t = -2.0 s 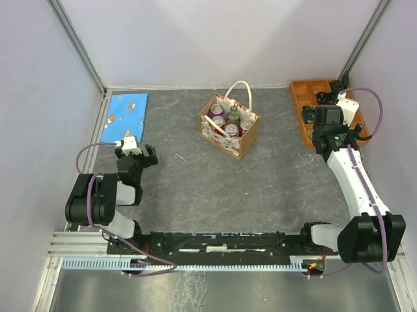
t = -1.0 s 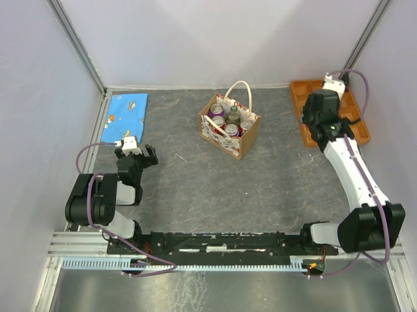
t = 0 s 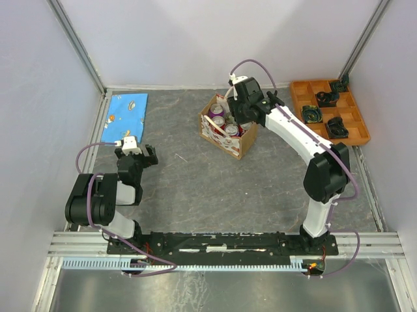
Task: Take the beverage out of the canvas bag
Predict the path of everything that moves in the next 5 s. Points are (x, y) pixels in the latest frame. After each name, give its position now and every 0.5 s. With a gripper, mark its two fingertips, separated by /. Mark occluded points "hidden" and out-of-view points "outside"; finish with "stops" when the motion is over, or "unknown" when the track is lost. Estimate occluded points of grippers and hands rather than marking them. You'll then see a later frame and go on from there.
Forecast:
robot's right gripper: (234, 121)/(244, 118) (237, 127)/(253, 122) (239, 126)/(255, 122) (243, 118)/(259, 118) (242, 120)/(258, 120) (240, 123)/(256, 122) (240, 124)/(254, 123) (240, 127)/(257, 125) (240, 128)/(256, 126) (240, 127)/(255, 124) (240, 123)/(255, 119)

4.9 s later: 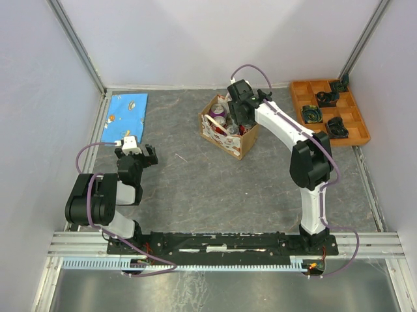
red cola can: (246, 129) (247, 125) (248, 121) (259, 105) (274, 126) (271, 151) (262, 163) (258, 164) stops
robot's right gripper: (240, 124)/(255, 120) (241, 117)/(256, 113) (240, 114)/(256, 110) (252, 90)/(270, 86) (273, 106)/(292, 105) (265, 145)/(282, 144) (255, 152)/(271, 150) (251, 154)/(266, 152) (247, 146)/(270, 142) (239, 104)/(260, 101) (225, 126)/(243, 119)

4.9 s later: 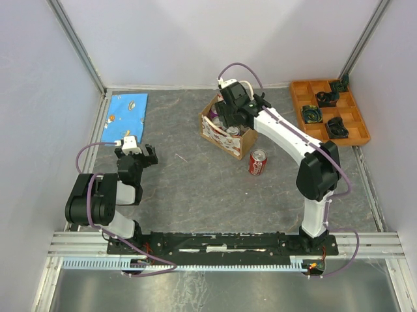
purple soda can: (233, 134) (233, 134) (233, 134) (234, 132) (240, 122) (245, 131) (238, 163) (233, 165) stops
robot's right gripper: (225, 124)/(243, 118) (223, 132)/(242, 125) (225, 136)/(240, 131) (226, 135)/(241, 130) (231, 110)/(249, 104) (239, 124)/(258, 117) (231, 163)/(246, 154) (225, 163)/(239, 155) (224, 163)/(241, 155) (222, 148)/(243, 136) (220, 101)/(240, 94)

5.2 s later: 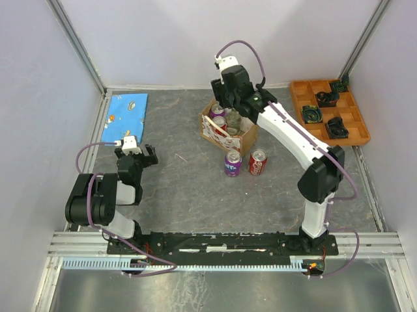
red cola can: (257, 162) (257, 162) (257, 162) (257, 162) (257, 162) (257, 162) (257, 162) (256, 162) (253, 157) (251, 154) hidden
red cola can: (220, 126) (220, 126) (220, 126) (220, 122) (222, 112) (224, 103) hidden hidden hidden hidden hidden
robot's right gripper: (219, 100)/(235, 95) (213, 116)/(228, 110) (208, 125)/(226, 117) (210, 129)/(225, 123) (212, 128)/(225, 122) (213, 104)/(229, 97) (240, 119)/(258, 112) (257, 160)/(275, 154) (254, 178)/(271, 172) stops

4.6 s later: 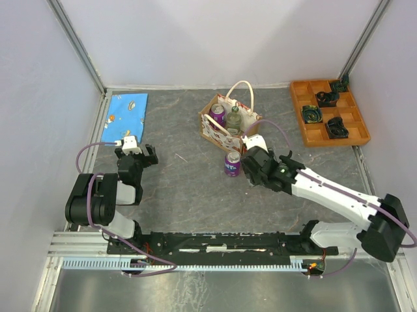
robot's right gripper: (252, 177)/(268, 171) (254, 174)/(271, 170) (248, 171)/(271, 166) (243, 126)/(267, 122) (226, 106)/(242, 102) (228, 108)/(243, 104) (229, 108)/(242, 105) (227, 104)/(241, 100) (224, 109)/(236, 105) (224, 110)/(236, 106) (227, 111)/(237, 108)

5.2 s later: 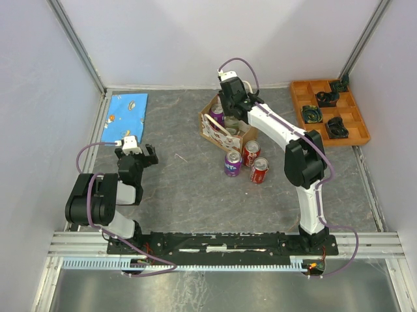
clear glass bottle: (232, 121) (233, 121) (242, 115) (246, 138) (246, 163) (246, 176) (243, 177) stops
robot's right gripper: (227, 109)/(233, 107) (228, 109)/(234, 107) (238, 99)/(245, 97) (241, 121)/(249, 117) (238, 151)/(245, 146) (238, 168)/(244, 164) (234, 166)/(240, 162) (231, 166)/(243, 158) (226, 154)/(247, 142) (219, 95)/(239, 88) (213, 112)/(231, 107)

